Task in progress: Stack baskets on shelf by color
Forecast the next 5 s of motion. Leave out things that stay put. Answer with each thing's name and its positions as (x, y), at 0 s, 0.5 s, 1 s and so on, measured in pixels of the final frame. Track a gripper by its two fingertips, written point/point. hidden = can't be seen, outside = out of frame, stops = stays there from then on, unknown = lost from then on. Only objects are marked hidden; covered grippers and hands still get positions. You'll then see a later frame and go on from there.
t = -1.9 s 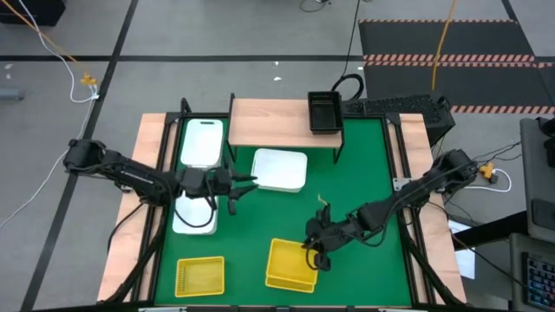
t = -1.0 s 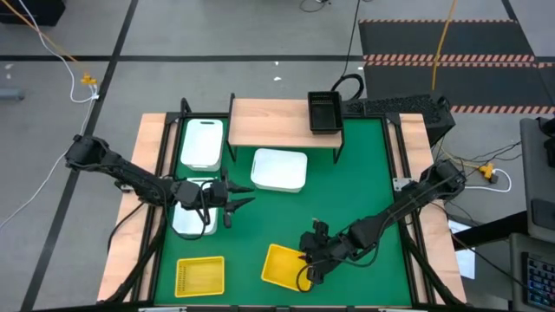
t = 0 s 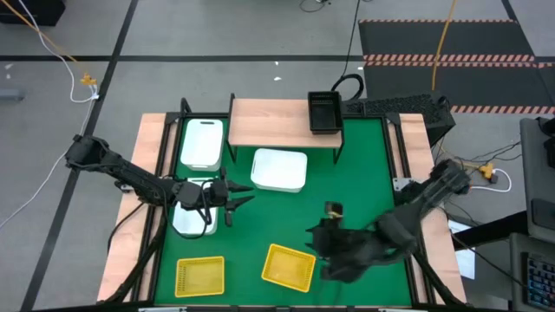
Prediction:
yellow basket: (288, 268) (288, 268) (288, 267) (289, 267) (290, 266) (266, 259) (226, 268) (206, 267) (210, 265) (220, 271) (231, 270)
yellow basket: (288, 269) (288, 269) (288, 268) (289, 268) (290, 267) (266, 260) (226, 269) (206, 268) (210, 266) (220, 271) (231, 271)
yellow basket: (199, 276) (199, 276) (199, 276) (199, 276) (199, 276) (199, 276) (199, 276) (199, 276) (201, 277) (201, 283) (193, 288)
robot's left gripper: (253, 189)/(254, 196) (253, 193)/(253, 201) (253, 195)/(253, 202) (252, 197)/(253, 205) (252, 196)/(253, 204) (237, 189)/(239, 196) (227, 185)/(229, 193) (224, 183)/(226, 191) (224, 183)/(226, 190) (223, 183)/(225, 190) (218, 194)/(219, 201)
robot's right gripper: (306, 240)/(307, 229) (299, 240)/(300, 231) (293, 240)/(294, 232) (294, 251)/(295, 243) (292, 253)/(293, 247) (265, 247)/(265, 247) (210, 252)/(210, 252) (194, 246)/(194, 246) (202, 248)/(202, 248) (211, 253)/(211, 253) (223, 253)/(223, 253)

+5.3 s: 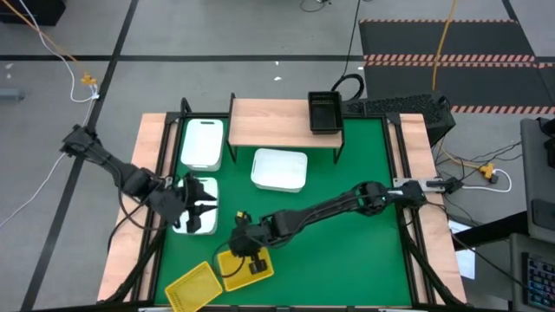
yellow basket: (245, 267) (237, 267) (221, 282) (213, 287) (253, 278) (279, 244) stops
yellow basket: (245, 268) (237, 268) (221, 282) (213, 288) (253, 279) (279, 244) stops
yellow basket: (193, 288) (193, 288) (193, 288) (193, 288) (193, 288) (193, 288) (193, 288) (192, 286) (188, 279) (185, 275) (186, 274)
robot's left gripper: (217, 200)/(218, 207) (222, 213)/(222, 220) (211, 220)/(211, 226) (204, 215)/(205, 222) (201, 225)/(201, 232) (204, 240)/(205, 246) (191, 273)/(194, 278) (185, 274)/(188, 279) (185, 272)/(188, 278) (184, 253)/(188, 259) (180, 252)/(184, 258)
robot's right gripper: (237, 250)/(237, 250) (232, 247)/(232, 247) (203, 271)/(203, 271) (199, 273)/(199, 273) (239, 260)/(239, 260) (271, 230)/(271, 230) (276, 223)/(276, 213) (297, 208)/(298, 199) (307, 214)/(306, 204) (300, 220)/(299, 210) (300, 222)/(299, 212)

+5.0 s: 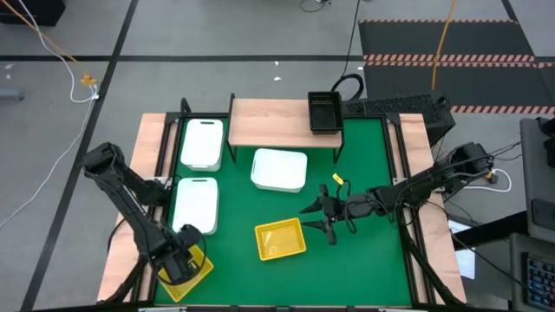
yellow basket: (186, 274) (188, 276) (214, 252) (240, 227) (265, 203) (274, 224) (276, 238) stops
robot's left gripper: (180, 252)/(184, 258) (185, 257)/(187, 262) (197, 259)/(197, 260) (225, 219)/(225, 220) (259, 188)/(259, 188) (274, 208)/(274, 209) (276, 220)/(276, 221) (272, 216)/(272, 225) (244, 211)/(246, 218) (226, 199)/(229, 205) (229, 197)/(232, 203)
robot's right gripper: (300, 222)/(299, 212) (300, 222)/(299, 212) (301, 225)/(299, 215) (301, 225)/(300, 216) (302, 226)/(301, 216) (304, 226)/(303, 216) (304, 226)/(303, 216) (304, 226)/(302, 216) (297, 227)/(296, 217) (278, 198)/(280, 189) (280, 193)/(282, 185)

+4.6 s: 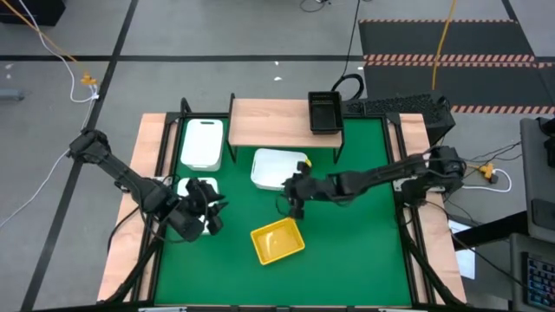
yellow basket: (277, 241) (277, 241) (277, 241) (286, 236) (270, 204) (281, 167) (277, 133) (274, 121) (281, 118) (285, 117) (284, 122)
yellow basket: (277, 242) (277, 242) (277, 242) (286, 237) (270, 205) (281, 167) (277, 134) (274, 122) (281, 119) (285, 118) (284, 123)
yellow basket: (277, 240) (277, 240) (277, 240) (286, 235) (270, 203) (281, 166) (277, 133) (274, 120) (281, 118) (285, 116) (284, 121)
robot's left gripper: (226, 197)/(229, 203) (229, 199)/(233, 205) (229, 202)/(232, 207) (229, 203)/(233, 208) (244, 206)/(246, 213) (262, 202)/(264, 209) (266, 183)/(268, 189) (256, 177)/(260, 183) (222, 136)/(228, 142) (223, 137)/(228, 142) (226, 140)/(230, 146)
robot's right gripper: (279, 194)/(281, 184) (280, 196)/(281, 187) (277, 228)/(275, 218) (282, 226)/(279, 217) (277, 189)/(277, 189) (298, 159)/(298, 159) (284, 122)/(284, 122) (288, 118)/(288, 118) (295, 117)/(296, 117) stops

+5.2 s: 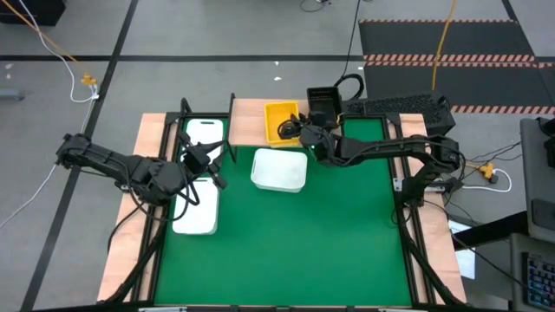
yellow basket: (283, 125) (283, 124) (283, 121) (283, 116) (284, 113) stops
yellow basket: (283, 126) (283, 125) (283, 122) (283, 117) (284, 114) stops
yellow basket: (283, 124) (283, 123) (283, 120) (283, 115) (284, 112) stops
robot's left gripper: (226, 140)/(230, 146) (225, 141)/(230, 147) (225, 141)/(230, 146) (225, 141)/(230, 146) (224, 127)/(230, 131) (241, 91)/(246, 95) (258, 86)/(262, 90) (264, 83)/(268, 87) (264, 80)/(268, 84) (238, 114)/(241, 119) (208, 154)/(211, 158)
robot's right gripper: (292, 114)/(299, 114) (275, 160)/(280, 153) (280, 154)/(282, 150) (282, 137)/(284, 134) (301, 125)/(305, 121) (352, 94)/(352, 94) (350, 97)/(350, 97) (343, 100)/(343, 100) (339, 109)/(339, 109) (345, 118)/(345, 118) (337, 145)/(337, 145)

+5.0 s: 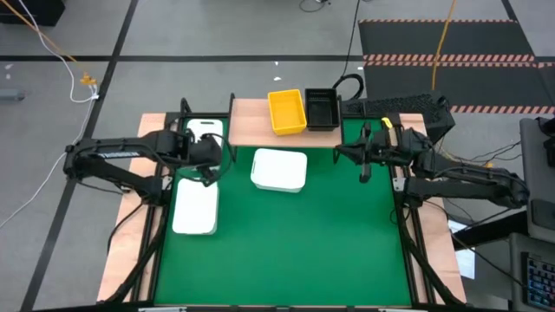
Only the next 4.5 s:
white basket: (202, 144) (202, 144) (202, 145) (201, 146) (201, 147) (199, 150) (196, 153) (194, 152) (193, 171) (187, 195)
robot's left gripper: (208, 154)/(211, 158) (204, 147)/(209, 156) (202, 155)/(206, 163) (205, 160)/(206, 160) (208, 158)/(213, 165) (205, 160)/(210, 169) (212, 170)/(212, 170) (204, 158)/(204, 158) (199, 198)/(199, 198) (207, 231)/(207, 231)

